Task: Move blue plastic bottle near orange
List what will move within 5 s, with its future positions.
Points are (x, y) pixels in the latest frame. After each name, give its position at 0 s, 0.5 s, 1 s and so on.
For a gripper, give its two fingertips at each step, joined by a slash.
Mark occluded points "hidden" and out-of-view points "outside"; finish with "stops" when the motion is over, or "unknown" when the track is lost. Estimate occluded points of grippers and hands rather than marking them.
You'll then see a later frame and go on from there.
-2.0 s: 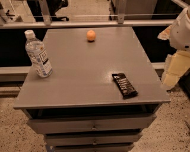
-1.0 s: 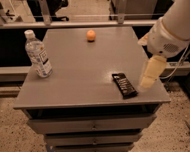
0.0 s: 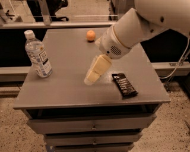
clear plastic bottle with blue label: (39, 56) (39, 56) (39, 56) (39, 56) (39, 56) (39, 56) (39, 56) (46, 52) (53, 48) (59, 44) (65, 41)
robot gripper with yellow fingers: (88, 82)/(96, 43) (86, 82)/(94, 42) (74, 82)/(83, 43) (55, 76)/(68, 39) (41, 72)/(56, 36) (32, 68)/(48, 38) (25, 64)/(39, 42) (33, 59)/(46, 40) (42, 53)/(53, 38) (49, 49)/(59, 36) (54, 46)/(65, 34)

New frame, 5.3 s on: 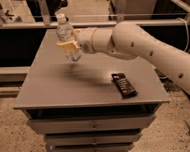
clear plastic bottle with blue label: (68, 39) (90, 31) (106, 25) (110, 22) (110, 22) (107, 23) (105, 23) (105, 24) stops
robot gripper with yellow fingers: (58, 44)/(68, 32) (80, 36)/(90, 24) (97, 28)/(108, 18) (101, 25)/(112, 16) (102, 25)/(111, 17) (99, 25)/(109, 18) (97, 25)/(107, 18) (96, 26)/(106, 19) (96, 26)/(106, 19) (93, 29)/(107, 18) (94, 31)/(113, 16)

